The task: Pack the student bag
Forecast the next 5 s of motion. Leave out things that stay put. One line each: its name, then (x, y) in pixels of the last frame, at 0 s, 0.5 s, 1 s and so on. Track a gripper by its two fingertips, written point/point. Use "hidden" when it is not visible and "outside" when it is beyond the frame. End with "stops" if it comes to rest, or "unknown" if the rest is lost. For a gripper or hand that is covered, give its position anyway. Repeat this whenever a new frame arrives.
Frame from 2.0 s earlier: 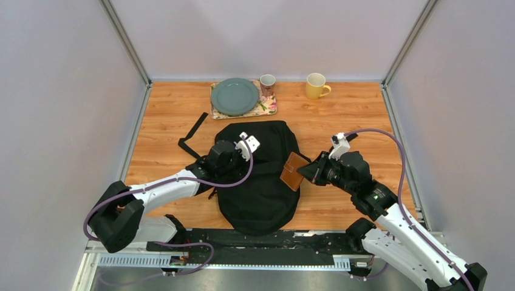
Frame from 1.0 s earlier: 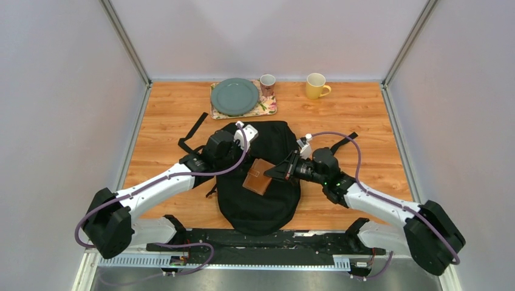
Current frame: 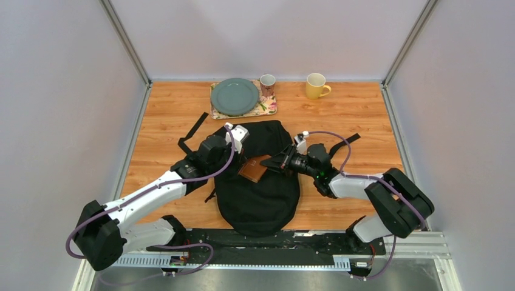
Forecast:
brown leather wallet: (255, 167) (262, 162) (262, 160) (260, 158) (255, 156) (253, 157) (253, 157) hidden hidden hidden hidden
robot's right gripper: (261, 161)/(261, 161) (269, 156)/(269, 157) (264, 154)/(264, 154) (268, 151)/(269, 152) (257, 149)/(257, 149) (258, 154)/(260, 156) (256, 153)/(256, 153) (250, 145)/(250, 145) (252, 147)/(254, 149) (247, 145)/(249, 147) (269, 150)/(276, 153)

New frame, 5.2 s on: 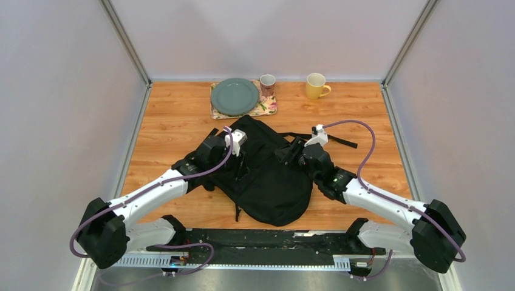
robot's left gripper: (243, 168)/(249, 171) (239, 173)/(247, 178) (244, 181)/(249, 186) (251, 188)/(251, 188) (250, 186)/(250, 186) (247, 186)/(247, 186) (246, 184)/(246, 184) (238, 174)/(240, 178) (214, 163)/(229, 170) (209, 182)/(224, 181) (208, 185)/(222, 180)
robot's right gripper: (276, 150)/(284, 154) (275, 155)/(284, 158) (276, 157)/(284, 160) (258, 148)/(261, 149) (262, 156)/(262, 156) (258, 151)/(260, 151) (249, 163)/(250, 162) (263, 152)/(270, 151) (271, 150)/(281, 149) (265, 160)/(274, 159) (258, 168)/(267, 166)

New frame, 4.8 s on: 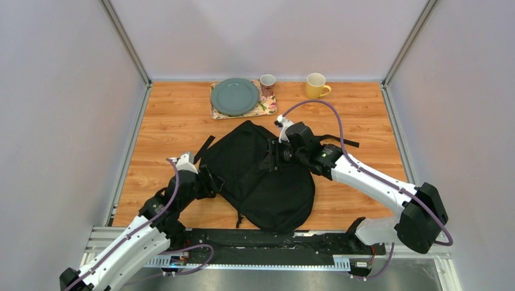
robot's left gripper: (208, 184)/(222, 180) (212, 187)/(223, 182) (218, 178)/(218, 178) (219, 177)/(219, 177) (220, 177)/(220, 177) (220, 177)/(220, 177) (219, 178)/(225, 177) (223, 183)/(233, 181) (228, 188)/(234, 187) (231, 187)/(231, 187) (226, 180)/(226, 180)
robot's right gripper: (260, 166)/(269, 164) (246, 172)/(255, 169) (233, 174)/(242, 170) (234, 179)/(242, 175) (236, 177)/(243, 173) (240, 174)/(242, 173) (239, 174)/(239, 174) (236, 176)/(236, 176) (237, 175)/(237, 175) (240, 172)/(240, 172) (249, 161)/(249, 161)

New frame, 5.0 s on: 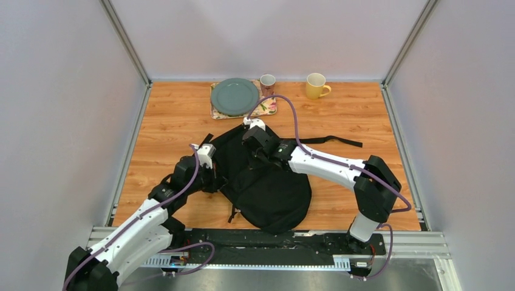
robot's left gripper: (226, 181)/(226, 181) (223, 179)/(223, 179) (218, 177)/(229, 177) (219, 184)/(229, 182) (227, 189)/(230, 188) (226, 186)/(226, 186) (222, 185)/(222, 185) (222, 183)/(222, 183) (225, 179)/(225, 179) (218, 173)/(230, 175) (222, 197)/(232, 196)
robot's right gripper: (250, 160)/(250, 160) (253, 158)/(253, 158) (253, 160)/(253, 160) (251, 160)/(251, 160) (250, 161)/(250, 161) (256, 157)/(256, 157) (274, 150)/(274, 150) (280, 153)/(280, 153) (290, 150)/(297, 151) (291, 165)/(301, 167) (290, 175)/(298, 177)

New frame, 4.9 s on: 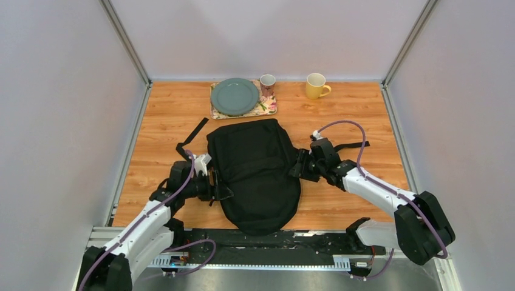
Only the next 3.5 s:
black backpack: (256, 175) (264, 168) (266, 162) stops
robot's left gripper: (221, 193)/(232, 192) (239, 179)/(241, 179) (234, 178)/(238, 178) (218, 177)/(231, 178) (199, 156)/(216, 157) (186, 166)/(204, 165) (184, 169)/(204, 169) (181, 168)/(201, 167)
robot's right gripper: (289, 173)/(299, 175) (295, 179)/(297, 181) (297, 166)/(302, 169) (306, 159)/(316, 162) (309, 156)/(327, 159) (319, 147)/(341, 150) (317, 143)/(340, 148) (313, 144)/(335, 148)

